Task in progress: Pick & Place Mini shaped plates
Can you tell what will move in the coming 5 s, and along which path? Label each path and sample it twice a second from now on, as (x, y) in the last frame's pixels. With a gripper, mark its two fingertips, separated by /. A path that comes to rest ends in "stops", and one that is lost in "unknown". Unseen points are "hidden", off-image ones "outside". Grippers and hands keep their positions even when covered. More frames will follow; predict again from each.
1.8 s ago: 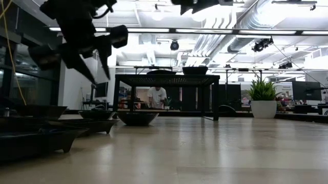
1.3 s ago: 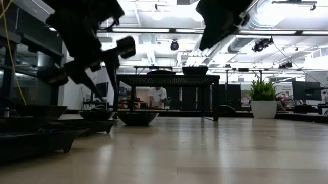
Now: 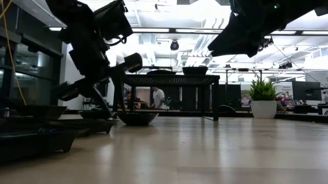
small black oval dish: (138, 119) (138, 119) (140, 119) (140, 119) (142, 113) (145, 93) (149, 70) (153, 52) (157, 55) (161, 59) (162, 65)
robot's left gripper: (123, 108)/(112, 114) (126, 109)/(116, 115) (123, 111)/(119, 113) (120, 112)/(120, 112) (122, 108)/(122, 108) (124, 88)/(124, 88) (130, 63)/(130, 63) (142, 47)/(142, 47) (148, 49)/(148, 49) (153, 57)/(153, 57) (154, 65)/(154, 65)
robot's right gripper: (208, 49)/(212, 55) (208, 49)/(211, 54) (208, 49)/(212, 54) (208, 49)/(212, 54) (208, 49)/(212, 54) (208, 49)/(212, 54) (208, 48)/(211, 54) (208, 48)/(211, 54) (208, 48)/(211, 53) (212, 57)/(216, 62) (211, 56)/(215, 61)

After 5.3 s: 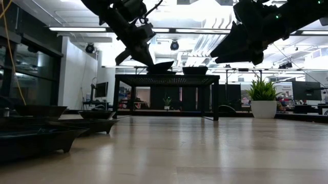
robot's left gripper: (153, 66)/(153, 66) (154, 65)/(154, 65) (154, 65)/(154, 65) (155, 64)/(155, 64) (156, 66)/(156, 66) (155, 67)/(155, 67) (156, 66)/(154, 67) (141, 61)/(139, 62) (111, 74)/(108, 74) (84, 97)/(80, 96) (73, 106)/(67, 106)

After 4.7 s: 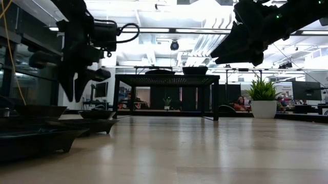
small black oval dish: (97, 116) (97, 116) (97, 116) (97, 116) (97, 116) (97, 116) (97, 116) (97, 116) (100, 116) (102, 116) (104, 116)
robot's left gripper: (77, 100)/(72, 100) (79, 104)/(73, 106) (81, 104)/(76, 105) (81, 108)/(75, 110) (83, 108)/(78, 109) (84, 108)/(78, 109) (84, 107)/(78, 109) (83, 108)/(78, 109) (85, 109)/(80, 111) (89, 108)/(84, 110) (90, 108)/(85, 110)

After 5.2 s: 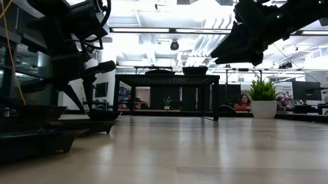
small black oval dish: (105, 116) (107, 116) (107, 116) (108, 116) (109, 115) (110, 111) (113, 101) (119, 84) (130, 70) (140, 61) (149, 54)
robot's left gripper: (91, 108)/(86, 110) (94, 107)/(89, 109) (94, 110)/(88, 112) (96, 112)/(91, 115) (94, 113)/(94, 113) (94, 112)/(94, 112) (101, 97)/(101, 97) (104, 80)/(104, 80) (118, 62)/(118, 62) (130, 62)/(130, 62) (141, 53)/(141, 53)

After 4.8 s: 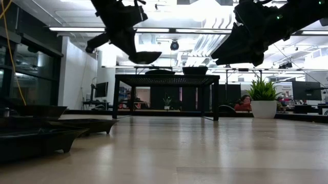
small black oval dish: (145, 58) (156, 49) (159, 47) (162, 57) (162, 59) (162, 61) (161, 61) (161, 62) (160, 66) (160, 71) (160, 72)
robot's left gripper: (136, 57)/(136, 57) (148, 49)/(148, 49) (154, 45)/(154, 45) (156, 58)/(156, 58) (156, 58)/(156, 58) (155, 62)/(155, 62) (154, 63)/(154, 63) (153, 61)/(153, 61) (154, 66)/(154, 66) (154, 65)/(153, 66) (150, 60)/(148, 62)

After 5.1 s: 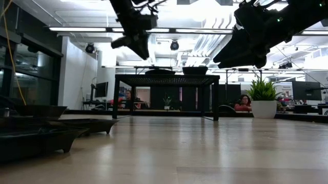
small black square dish: (41, 113) (41, 113) (41, 113) (41, 113) (41, 113) (41, 113) (41, 113) (41, 113) (42, 113) (49, 107) (63, 92)
robot's left gripper: (147, 57)/(145, 58) (113, 49)/(111, 49) (84, 64)/(80, 65) (70, 72)/(65, 72) (58, 86)/(54, 86) (44, 96)/(39, 97) (41, 96)/(29, 98) (33, 106)/(19, 109) (34, 108)/(26, 110) (31, 109)/(30, 109) (51, 91)/(51, 91)
robot's right gripper: (214, 61)/(218, 66) (214, 62)/(218, 67) (214, 62)/(219, 67) (214, 62)/(219, 67) (214, 62)/(219, 67) (215, 63)/(219, 68) (216, 65)/(220, 70) (215, 77)/(219, 81) (213, 75)/(217, 78) (212, 73)/(217, 77) (211, 72)/(216, 76)

